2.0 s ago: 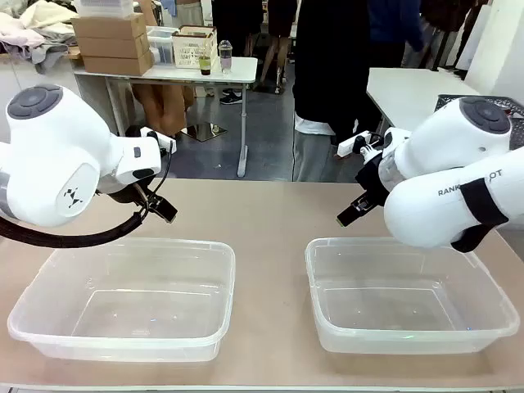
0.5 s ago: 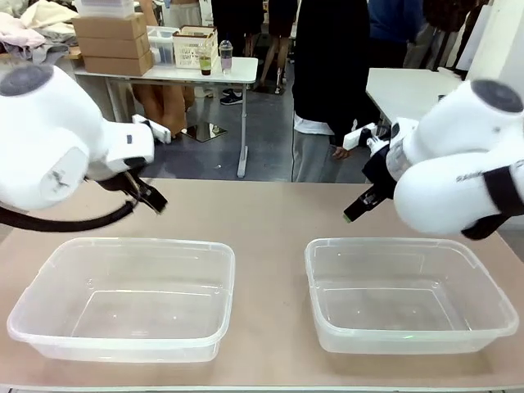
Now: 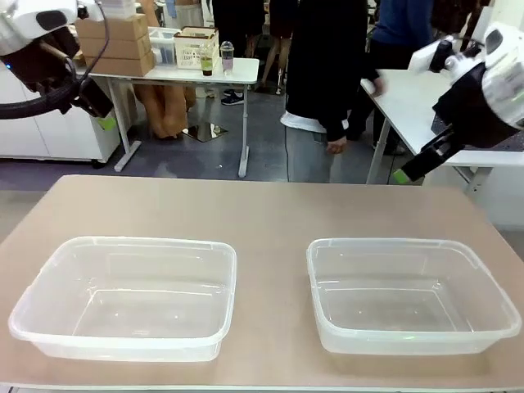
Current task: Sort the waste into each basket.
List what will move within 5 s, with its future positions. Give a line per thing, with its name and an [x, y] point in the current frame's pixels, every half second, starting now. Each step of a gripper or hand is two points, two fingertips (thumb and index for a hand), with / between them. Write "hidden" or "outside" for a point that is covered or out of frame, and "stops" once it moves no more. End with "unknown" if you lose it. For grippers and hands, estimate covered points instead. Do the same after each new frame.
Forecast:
dark gray perforated basket: [483, 124] [483, 124] [462, 131] [433, 190] [431, 196] [431, 196] [431, 196] [431, 196] [431, 196] hidden [431, 196]
crushed red soda can: hidden hidden [477, 117] [454, 181] [452, 188] [451, 188] [449, 189] hidden hidden hidden hidden
hand on the left: outside [261, 147]/[256, 154] [254, 170]/[251, 178] [254, 163]/[251, 171] [274, 166]/[272, 174] [303, 167]/[300, 175] [382, 140]/[377, 153] outside outside outside [412, 162]/[405, 179]
hand on the right: [375, 93]/[383, 92] [449, 102]/[459, 100] [447, 102]/[459, 100] [444, 161]/[460, 155] [438, 160]/[458, 161] [438, 165]/[463, 165] [443, 176]/[479, 182] [435, 196]/[457, 206] outside outside [419, 157]/[438, 172]
robot's left gripper: [107, 128]/[70, 112] [73, 127]/[35, 99] [58, 101]/[12, 71] [58, 103]/[15, 72] [43, 34]/[4, 30] [25, 82]/[8, 121] [46, 119]/[25, 157] outside [21, 279]/outside [62, 247]/[16, 249] [72, 259]/[27, 257]
robot's right gripper: [430, 149]/[398, 173] [442, 131]/[415, 135] [513, 102]/[505, 77] [494, 105]/[480, 88] [497, 104]/[483, 87] [497, 104]/[483, 87] [497, 104]/[483, 87] [328, 194]/[296, 185] [252, 290]/[207, 307] [246, 289]/[194, 300] [273, 272]/[224, 275]

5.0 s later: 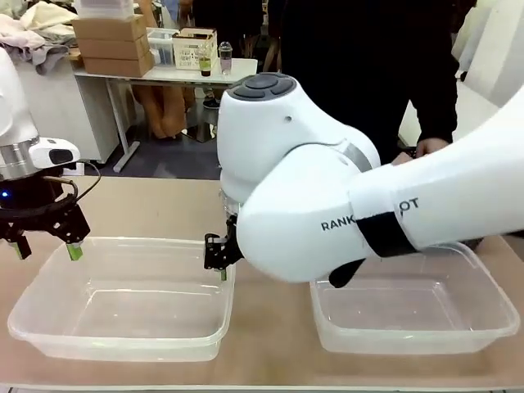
clear plastic bin: [123, 297] [123, 297] [121, 298] [120, 298] [121, 296] [136, 280] [183, 243] [199, 234] [242, 209] [269, 205] [264, 209]
crushed black soda can: hidden [426, 205] [421, 203] [416, 201] [419, 200] [425, 196] [418, 198] [408, 194] [413, 196] [412, 184] [404, 190]
crushed red soda can: hidden [412, 199] [406, 195] [401, 192] [408, 189] [423, 184] [442, 193] [430, 193] [434, 192] [436, 184] [418, 200]
crushed red soda can: hidden [448, 213] [441, 214] [434, 214] [422, 212] [407, 201] [413, 205] [418, 208] [423, 210] [424, 205] [436, 212]
clear plastic bottle: hidden hidden hidden [436, 201] [438, 201] [443, 200] [449, 199] stops
hand on the left: [412, 162]/[405, 179] outside outside outside outside [422, 177]/[419, 187] [431, 177]/[437, 195] [413, 167]/[412, 185] [419, 188]/[412, 199] [413, 168]/[405, 180] [410, 151]/[408, 165]
hand on the right: [419, 157]/[438, 172] [413, 205]/[431, 206] outside outside outside [434, 178]/[448, 194] [426, 175]/[443, 186] [414, 181]/[429, 198] [418, 174]/[435, 183] [429, 165]/[438, 174] [418, 185]/[444, 198]
robot's left gripper: [72, 259]/[27, 257] [78, 275]/[32, 279] [37, 292]/[35, 292] [35, 293]/[34, 293] [42, 289]/[39, 289] [49, 283]/[46, 283] [103, 237]/[100, 237] [99, 254]/[96, 255] [157, 204]/[154, 205] [194, 188]/[192, 189] [186, 197]/[183, 197]
robot's right gripper: [273, 272]/[224, 275] [258, 278]/[210, 283] [242, 284]/[222, 286] [236, 293]/[232, 293] [230, 294]/[225, 294] [242, 277]/[237, 276] [302, 220]/[297, 220] [295, 224]/[290, 224] [336, 197]/[331, 196] [363, 203]/[357, 202] [356, 208]/[351, 207]

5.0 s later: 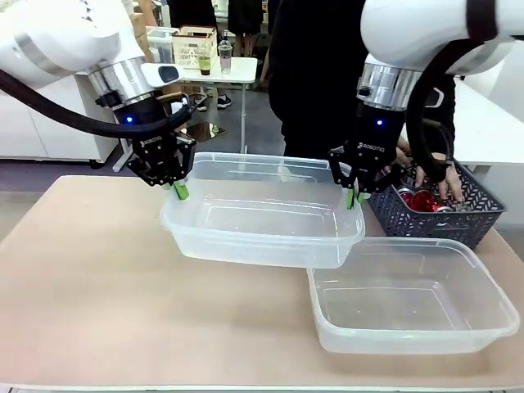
crushed black soda can: [404, 190] [403, 185] [403, 182] hidden [266, 124] [255, 214] [244, 220] [233, 225] [224, 227] [217, 228] [213, 228]
crushed red soda can: [418, 200] [419, 200] [419, 201] [419, 201] [419, 198] [418, 189] [353, 196] [287, 203] [256, 209] [248, 214] [243, 217]
crushed red soda can: [436, 212] [429, 214] [425, 214] [425, 214] [425, 214] [425, 214] [421, 211] [417, 207] [377, 192] [311, 169] [277, 168]
hand on the left: [410, 151]/[408, 165] [415, 162]/[414, 177] [411, 161]/[408, 174] [355, 125]/[342, 138] [285, 94]/[263, 114] [287, 113]/[261, 124] [279, 133]/[256, 145] [272, 154]/[250, 166] [275, 158]/[251, 175] [283, 150]/[257, 175] [281, 146]/[256, 172]
hand on the right: [418, 185]/[444, 198] outside outside [423, 136]/[437, 150] [422, 172]/[444, 194] [409, 182]/[442, 202] [405, 186]/[434, 203] [400, 190]/[426, 203] outside outside outside

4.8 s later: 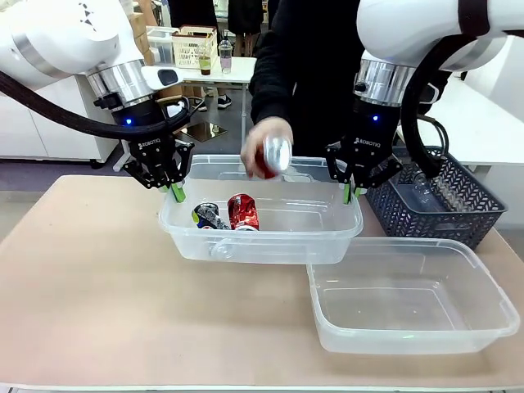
clear plastic bin: [261, 208] [261, 208] [261, 208] [258, 199] [248, 180] [245, 173] stops
crushed black soda can: [213, 228] [213, 228] [212, 228] [211, 217] [206, 195] [204, 187] stops
crushed red soda can: [243, 217] [243, 217] [242, 217] [240, 208] [233, 188] [231, 180] stops
crushed red soda can: [272, 156] [285, 186] [298, 216] [299, 218] [287, 199] [281, 191] stops
hand on the left: [288, 146]/[260, 175] [270, 146]/[250, 166] [251, 146]/[240, 157] [215, 129]/[228, 154] [196, 121]/[221, 156] [197, 127]/[221, 160] [198, 129]/[222, 160] [198, 129]/[221, 158] stops
hand on the right: outside outside [323, 148]/[336, 159] [322, 133]/[319, 162] [315, 128]/[299, 166] [310, 133]/[294, 170] [309, 134]/[295, 171] [309, 134]/[295, 171] [309, 134]/[295, 170] [304, 134]/[295, 171] [299, 135]/[295, 172]
robot's left gripper: [181, 199]/[178, 200] [181, 199]/[178, 200] [181, 199]/[178, 200] [181, 200]/[178, 201] [178, 162]/[175, 162] [178, 163]/[176, 164] [176, 166]/[174, 167] [177, 166]/[174, 167] [191, 156]/[157, 166] [186, 129]/[159, 137] [188, 125]/[152, 134]
robot's right gripper: [351, 203]/[347, 202] [351, 203]/[347, 202] [351, 203]/[347, 202] [351, 203]/[346, 202] [332, 171]/[328, 170] [322, 169]/[318, 168] [321, 167]/[317, 166] [321, 167]/[317, 166] [337, 164]/[301, 157] [343, 138]/[306, 127] [360, 148]/[321, 138]

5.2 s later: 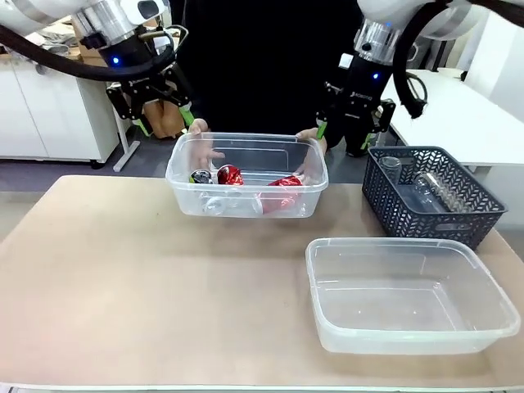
clear plastic bin: [247, 174] [247, 172] [241, 161] [210, 149] [146, 147] [100, 188] [82, 205] stops
crushed black soda can: [206, 188] [207, 185] [206, 173] [190, 159] [136, 138] [113, 175] [104, 190] stops
crushed red soda can: [232, 182] [232, 179] [231, 168] [216, 154] [150, 149] [113, 190] [98, 207] stops
crushed red soda can: [281, 192] [280, 191] [272, 181] [232, 171] [142, 168] [91, 207] [70, 223] stops
hand on the left: [197, 132]/[224, 156] [199, 129]/[226, 154] [195, 125]/[223, 152] outside [117, 113]/[123, 132] outside outside outside outside [373, 113]/[370, 125] [431, 187]/[435, 205]
hand on the right: [296, 136]/[295, 172] [298, 135]/[297, 171] [296, 130]/[295, 166] outside [228, 160]/[215, 164] outside outside [318, 126]/[320, 141] [320, 112]/[319, 125] [415, 174]/[452, 181] [419, 164]/[453, 179]
robot's left gripper: [189, 122]/[152, 132] [189, 122]/[152, 131] [221, 143]/[182, 151] [334, 212]/[286, 220] [319, 204]/[273, 213] [343, 313]/[288, 305] [331, 305]/[282, 299] [327, 292]/[283, 288] [320, 291]/[291, 290] [313, 289]/[306, 289] [312, 284]/[309, 284]
robot's right gripper: [359, 147]/[321, 137] [360, 142]/[321, 132] [397, 147]/[354, 139] [511, 201]/[459, 192] [502, 197]/[451, 190] [495, 263]/[450, 262] [503, 283]/[460, 286] [510, 295]/[467, 298] [505, 299]/[472, 301] [492, 303]/[482, 304] [485, 301]/[483, 301]

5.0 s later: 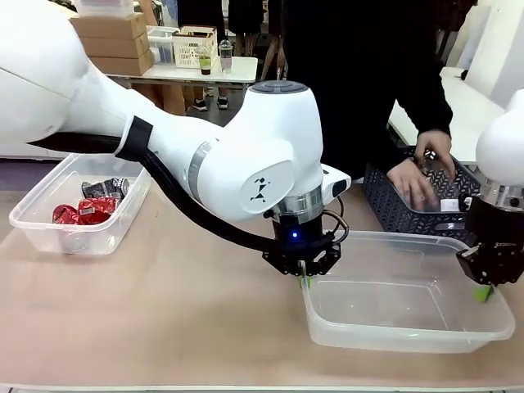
clear plastic bin: [404, 291] [348, 250] [293, 209] [258, 210] stops
clear plastic bottle with blue cap: [426, 195] [424, 196] [422, 196] [420, 198] [416, 198] [413, 198] [417, 198] [421, 197] [420, 197] [371, 199] [309, 201]
clear plastic bottle: [442, 187] [443, 190] [444, 193] [437, 195] [440, 196] [438, 197] [438, 196] [438, 196] [438, 196] [436, 189] [433, 180]
clear plastic cup: hidden hidden hidden hidden hidden hidden [399, 190] hidden [255, 142] [250, 165] [244, 193]
hand on the left: [431, 187]/[435, 205] [429, 183]/[426, 201] [427, 179]/[418, 196] [440, 174]/[434, 192] [427, 196]/[412, 205] [420, 183]/[408, 193] [416, 179]/[408, 190] [369, 120]/[363, 135] [284, 139]/[270, 136] [265, 140]/[250, 139] [265, 131]/[252, 137]
hand on the right: [419, 164]/[453, 179] [421, 162]/[447, 180] [423, 160]/[441, 180] [426, 160]/[442, 175] [427, 170]/[445, 190] [431, 184]/[445, 193] [420, 157]/[429, 163] [404, 124]/[411, 133] [393, 173]/[407, 191] [397, 170]/[414, 193] [405, 149]/[423, 175]
robot's left gripper: [312, 284]/[309, 284] [280, 254]/[277, 254] [202, 208]/[199, 208] [175, 208]/[173, 208] stops
robot's right gripper: [485, 301]/[483, 301] [470, 265]/[467, 265] [385, 213]/[383, 213] [347, 212]/[345, 211] stops

